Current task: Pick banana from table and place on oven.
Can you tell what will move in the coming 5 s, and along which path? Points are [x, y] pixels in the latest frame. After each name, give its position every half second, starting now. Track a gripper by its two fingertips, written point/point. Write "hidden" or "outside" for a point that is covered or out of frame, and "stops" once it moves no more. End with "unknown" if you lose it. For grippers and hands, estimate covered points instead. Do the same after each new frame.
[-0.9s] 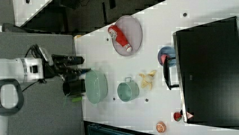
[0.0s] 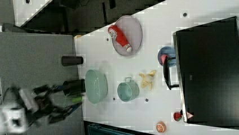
peeled plush banana: [148, 79] [148, 79] [147, 80] [146, 80] [144, 80] [130, 81] [110, 83] [90, 84] [117, 84] [156, 82] [194, 81]
black robot gripper: [67, 87]/[81, 103] [112, 74]/[122, 88] [129, 71]/[137, 82] [136, 72]/[142, 79] [142, 72]/[147, 77] [131, 72]/[136, 77] [112, 72]/[117, 78] [92, 72]/[97, 79] [118, 73]/[125, 82] [155, 74]/[165, 85] [193, 75]/[204, 88]

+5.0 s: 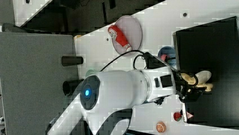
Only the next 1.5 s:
black robot gripper: [196, 75]/[207, 88] [144, 71]/[156, 86] [100, 70]/[112, 85] [80, 75]/[89, 89]

